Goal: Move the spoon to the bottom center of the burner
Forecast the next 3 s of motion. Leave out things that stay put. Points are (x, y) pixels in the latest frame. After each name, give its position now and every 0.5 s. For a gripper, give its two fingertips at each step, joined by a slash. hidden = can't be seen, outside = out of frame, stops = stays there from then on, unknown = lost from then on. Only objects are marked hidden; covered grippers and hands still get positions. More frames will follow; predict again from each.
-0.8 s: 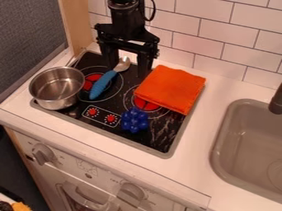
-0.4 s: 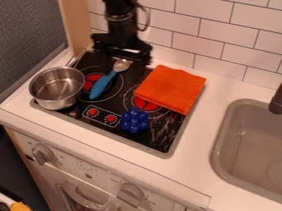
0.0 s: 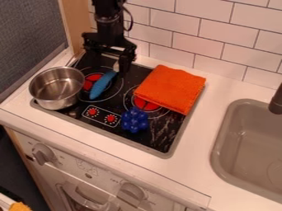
spoon with blue handle: (109, 78) (106, 77) (103, 77) (104, 72) (92, 91) (87, 104) (89, 111)
black robot gripper: (91, 64)/(123, 74) (92, 71)/(116, 79) (92, 78)/(110, 84) (91, 76)/(108, 81) (77, 95)/(94, 100) (72, 109)/(88, 115) (74, 118)/(91, 124)

